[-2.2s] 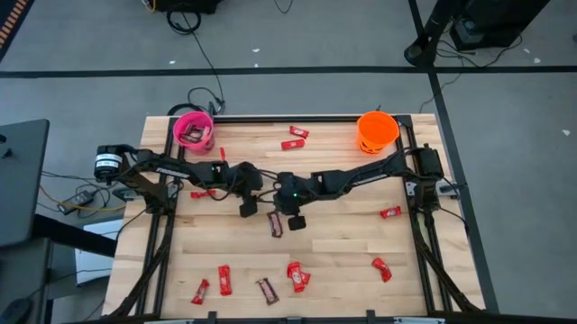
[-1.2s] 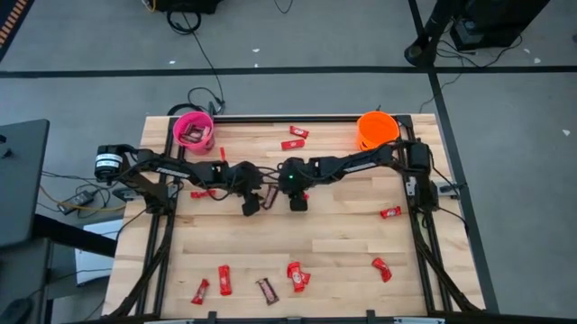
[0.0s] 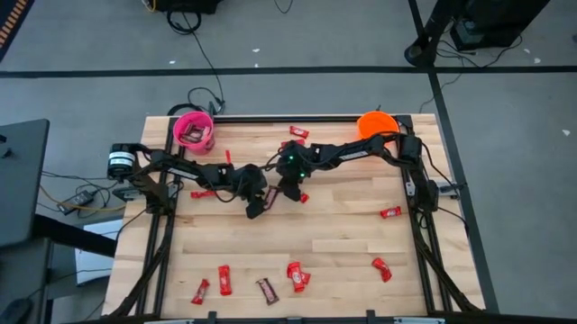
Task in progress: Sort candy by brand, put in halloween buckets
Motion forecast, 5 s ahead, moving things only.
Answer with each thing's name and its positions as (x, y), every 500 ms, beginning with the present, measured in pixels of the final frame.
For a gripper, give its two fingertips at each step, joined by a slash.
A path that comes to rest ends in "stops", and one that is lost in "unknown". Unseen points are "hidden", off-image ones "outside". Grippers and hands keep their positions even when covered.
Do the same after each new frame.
brown chocolate bar: (270, 197) (270, 194) (267, 203) (270, 201) hidden hidden hidden hidden (262, 184) hidden hidden
robot's left gripper: (264, 194)/(266, 203) (263, 190)/(266, 199) (260, 187)/(263, 196) (261, 183)/(265, 193) (264, 181)/(267, 194) (267, 181)/(270, 194) (267, 184)/(269, 197) (267, 189)/(268, 192) (247, 164)/(249, 167) (203, 125)/(206, 126) (197, 125)/(203, 127)
robot's right gripper: (278, 192)/(278, 187) (277, 189)/(277, 189) (273, 193)/(273, 193) (273, 190)/(273, 190) (274, 189)/(274, 189) (269, 190)/(269, 190) (267, 188)/(267, 188) (265, 191)/(265, 191) (273, 172)/(275, 165) (268, 203)/(268, 196) (267, 207)/(267, 199)

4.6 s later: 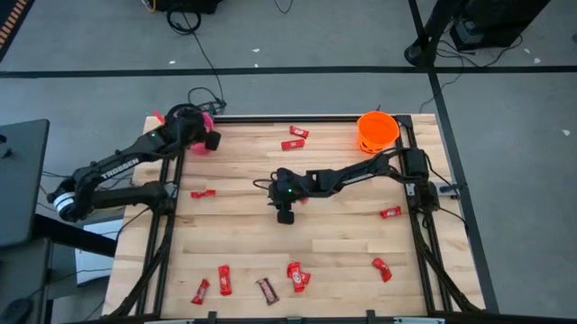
brown chocolate bar: (268, 291) (268, 291) (268, 291) (268, 291) (268, 291) (268, 291) (267, 291) (265, 292) (262, 294) (252, 247) (238, 191)
robot's left gripper: (199, 125)/(202, 126) (197, 126)/(205, 129) (190, 119)/(206, 123) (241, 139)/(249, 150) (249, 173)/(254, 185) (251, 240)/(250, 253) (253, 272)/(249, 286) (259, 278)/(257, 289) (259, 281)/(259, 282) (259, 246)/(259, 246) (234, 182)/(235, 183)
robot's right gripper: (269, 206)/(269, 199) (267, 206)/(267, 199) (268, 209)/(268, 202) (280, 177)/(280, 170) (285, 200)/(285, 193) (295, 216)/(295, 209) (296, 209)/(297, 202) (295, 210)/(296, 203) (296, 212)/(298, 204) (299, 219)/(299, 212) (287, 217)/(288, 213)

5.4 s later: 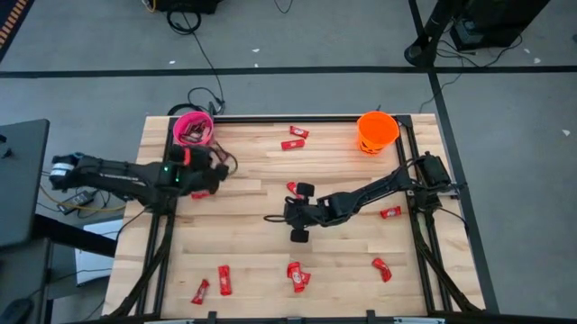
brown chocolate bar: (219, 153) hidden hidden hidden (197, 131) stops
red wrapped candy: (203, 193) (203, 193) (203, 193) (203, 193) (203, 193) hidden (202, 197) hidden hidden (273, 192) (278, 192)
robot's left gripper: (211, 148)/(211, 148) (189, 131)/(190, 131) (186, 130)/(190, 131) (219, 139)/(224, 143) (211, 185)/(214, 190) (206, 189)/(209, 194) (206, 192)/(210, 200) (212, 190)/(214, 192) (257, 189)/(258, 192) (275, 192)/(276, 195) (280, 192)/(281, 195)
robot's right gripper: (288, 214)/(288, 209) (291, 216)/(291, 211) (292, 212)/(293, 208) (300, 202)/(301, 197) (298, 205)/(299, 199) (297, 208)/(298, 203) (297, 208)/(298, 203) (296, 207)/(297, 201) (284, 204)/(286, 198) (282, 199)/(283, 194) (283, 194)/(284, 189)

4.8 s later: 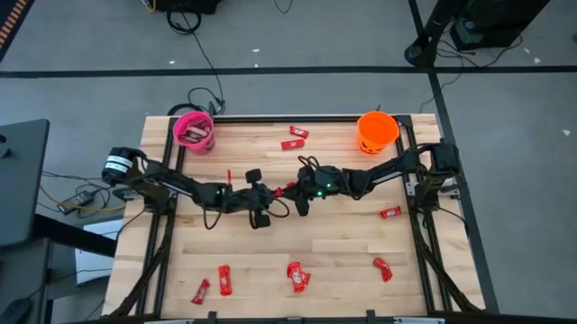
red wrapped candy: (278, 193) (279, 192) (279, 192) (288, 178) hidden hidden hidden hidden hidden hidden (369, 140)
robot's left gripper: (278, 192)/(278, 195) (281, 192)/(282, 195) (281, 191)/(282, 196) (276, 184)/(281, 198) (277, 166)/(283, 179) (278, 165)/(284, 178) (279, 165)/(285, 177) (279, 158)/(286, 171) (277, 168)/(283, 180) (269, 198)/(274, 208) (261, 225)/(264, 238)
robot's right gripper: (281, 195)/(283, 191) (283, 192)/(284, 188) (283, 191)/(283, 191) (293, 179)/(293, 179) (342, 149)/(342, 149) (378, 131)/(378, 130) (377, 138)/(383, 134) (351, 153)/(358, 145) (327, 189)/(332, 183) (320, 217)/(323, 209) (314, 230)/(317, 220)

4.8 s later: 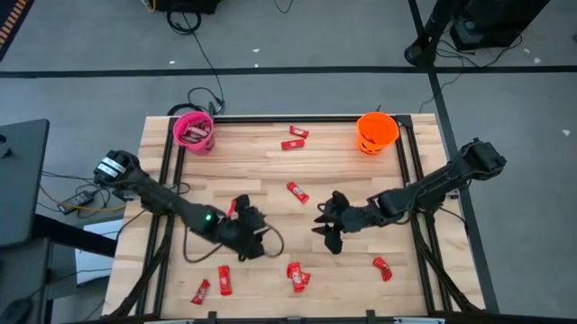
red wrapped candy: (200, 292) (200, 292) (200, 292) hidden hidden hidden hidden (296, 206) (298, 202) (302, 198) (316, 194)
robot's left gripper: (266, 215)/(270, 227) (242, 233)/(248, 244) (208, 263)/(218, 269) (203, 287)/(213, 293) (209, 274)/(212, 276) (235, 239)/(238, 242) (271, 214)/(274, 218) (297, 203)/(299, 208) (301, 198)/(303, 202) (298, 188)/(303, 197) (285, 173)/(294, 184)
robot's right gripper: (313, 230)/(315, 221) (314, 226)/(318, 217) (313, 224)/(316, 215) (310, 218)/(313, 209) (309, 214)/(311, 204) (296, 223)/(297, 213) (291, 225)/(292, 215) (286, 222)/(287, 212) (285, 204)/(287, 197) (292, 197)/(292, 197) (315, 202)/(315, 202)

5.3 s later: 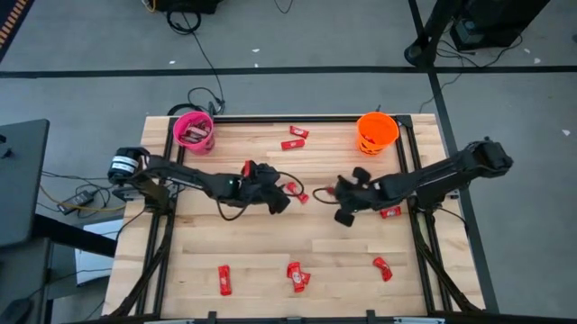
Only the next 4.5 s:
red wrapped candy: (334, 192) (355, 169) (362, 169) (367, 166) (367, 159) (354, 157) (342, 156) stops
robot's left gripper: (275, 172)/(285, 183) (284, 185)/(293, 196) (287, 184)/(295, 196) (296, 184)/(301, 197) (294, 179)/(300, 190) (304, 175)/(308, 186) (296, 154)/(301, 164) (287, 137)/(291, 146) (286, 141)/(290, 152) (287, 135)/(292, 150)
robot's right gripper: (338, 196)/(338, 195) (359, 175)/(359, 174) (365, 181)/(365, 180) (370, 169)/(370, 169) (382, 157)/(382, 157) (386, 143)/(387, 142) (379, 138)/(385, 135) (353, 142)/(358, 137) (348, 167)/(352, 161) (347, 168)/(351, 161)

